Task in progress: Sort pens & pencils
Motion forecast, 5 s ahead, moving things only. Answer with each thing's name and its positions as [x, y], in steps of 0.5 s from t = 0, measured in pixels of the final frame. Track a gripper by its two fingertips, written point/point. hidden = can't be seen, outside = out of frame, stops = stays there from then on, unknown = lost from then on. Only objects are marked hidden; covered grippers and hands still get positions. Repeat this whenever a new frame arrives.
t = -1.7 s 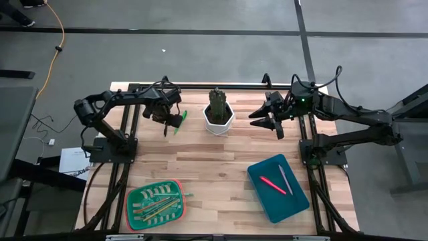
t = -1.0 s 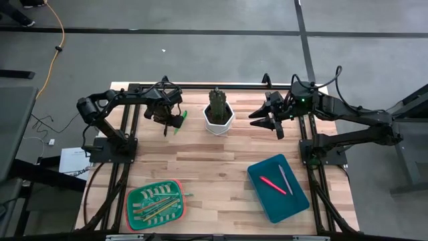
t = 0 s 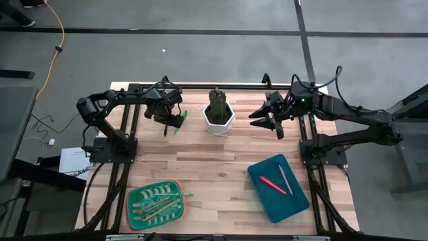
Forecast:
black pen: [167, 125] [167, 125] [167, 125] [167, 124] [168, 124] [169, 120] [170, 115] [174, 118] [181, 125] [193, 132] [202, 137]
robot's left gripper: [165, 124]/[169, 125] [165, 123]/[169, 124] [165, 124]/[169, 125] [166, 126]/[169, 128] [167, 127]/[167, 127] [168, 123]/[168, 124] [168, 118]/[169, 118] [171, 120]/[172, 121] [183, 127]/[183, 128] [193, 136]/[193, 137] [206, 144]/[206, 145]
robot's right gripper: [250, 124]/[249, 118] [250, 124]/[249, 118] [250, 124]/[249, 118] [250, 124]/[249, 118] [250, 124]/[249, 118] [250, 124]/[249, 118] [250, 124]/[249, 118] [250, 125]/[249, 120] [250, 118]/[247, 113] [228, 136]/[227, 131] [219, 139]/[218, 134]

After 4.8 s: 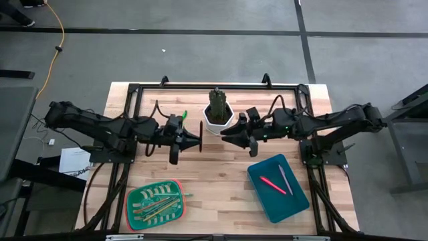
black pen: [201, 136] [204, 140] [208, 144] [211, 147] [212, 149] [213, 151] [213, 151] [213, 151] [216, 150] [234, 153] [256, 161]
robot's left gripper: [202, 140]/[202, 141] [207, 146]/[206, 147] [208, 147]/[208, 148] [213, 151]/[212, 152] [214, 154]/[214, 155] [214, 154]/[214, 155] [214, 154]/[214, 155] [214, 153]/[213, 156] [210, 152]/[209, 158] [193, 132]/[194, 139] [187, 130]/[188, 136]
robot's right gripper: [222, 138]/[221, 134] [215, 141]/[215, 137] [212, 143]/[212, 138] [212, 142]/[212, 138] [212, 142]/[212, 138] [212, 142]/[212, 139] [212, 141]/[212, 140] [212, 140]/[212, 140] [212, 141]/[212, 141] [229, 141]/[229, 141] [252, 152]/[252, 152]

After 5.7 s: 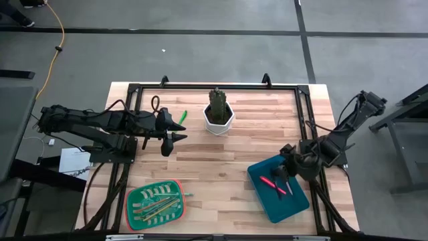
black pen: [276, 187] [283, 194] [280, 192] [270, 201] stops
green pen: [181, 123] [181, 123] [181, 123] [181, 123] [181, 123] [181, 123] [181, 123] [181, 123] [182, 123] [182, 121] [189, 128]
robot's left gripper: [186, 129]/[187, 136] [186, 128]/[187, 134] [181, 127]/[183, 133] [177, 121]/[180, 126] [175, 124]/[179, 128] [175, 124]/[179, 127] [175, 126]/[178, 128] [176, 129]/[179, 131] [177, 130]/[178, 131] [176, 129]/[176, 129] [172, 126]/[173, 127]
robot's right gripper: [270, 173]/[270, 173] [277, 179]/[277, 179] [272, 180]/[275, 179] [260, 164]/[264, 161] [275, 132]/[274, 128] [282, 132]/[280, 127] [282, 134]/[280, 129] [282, 135]/[280, 129] [282, 134]/[279, 129] [281, 133]/[279, 128] [280, 131]/[278, 127]

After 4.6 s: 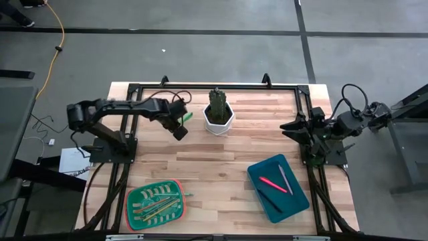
green pen: [183, 120] [191, 130] [200, 139] [208, 146] [213, 147] [216, 147] [216, 149] [217, 151] [222, 149] [227, 147] [243, 150]
robot's left gripper: [176, 128]/[176, 128] [172, 129]/[172, 129] [182, 140]/[182, 141] [204, 155]/[204, 156] [208, 157]/[208, 157] [212, 158]/[211, 159] [214, 160]/[214, 160] [213, 161]/[213, 162] [213, 161]/[213, 164] [209, 155]/[209, 161] [191, 139]/[191, 144]
robot's right gripper: [281, 133]/[279, 128] [277, 133]/[275, 129] [253, 141]/[252, 138] [234, 150]/[233, 146] [227, 146]/[228, 142] [221, 152]/[221, 147] [213, 157]/[213, 152] [213, 155]/[213, 153] [213, 153]/[213, 152] [217, 152]/[217, 151] [238, 151]/[238, 151]

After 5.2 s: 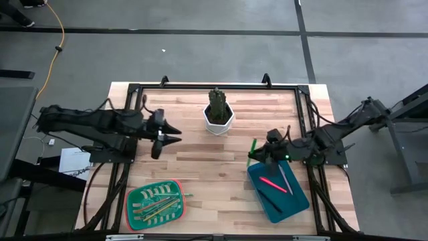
green pen: [251, 153] [261, 165] [270, 177] [279, 189] [274, 191] [271, 191] stops
robot's left gripper: [183, 134]/[183, 139] [173, 129]/[173, 135] [171, 130]/[171, 136] [171, 131]/[171, 137] [168, 131]/[167, 137] [141, 112]/[140, 119] [152, 122]/[152, 129] [156, 124]/[156, 131] [165, 130]/[165, 136] [167, 133]/[166, 139] [168, 134]/[167, 140]
robot's right gripper: [247, 155]/[248, 154] [262, 165]/[263, 164] [278, 177]/[278, 176] [278, 191]/[279, 191] [278, 194]/[281, 193] [272, 181]/[275, 181] [272, 150]/[272, 151] [288, 119]/[285, 121] [309, 99]/[304, 99] [359, 101]/[351, 95] [348, 130]/[341, 123]

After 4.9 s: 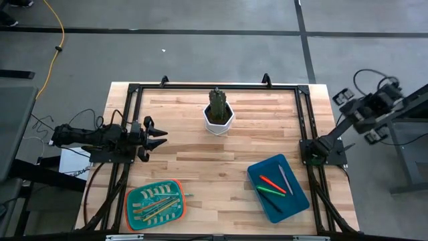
robot's right gripper: [355, 125]/[348, 117] [331, 158]/[325, 151] [305, 153]/[301, 146] [288, 127]/[288, 121] [271, 132]/[271, 127] [269, 144]/[268, 140] stops

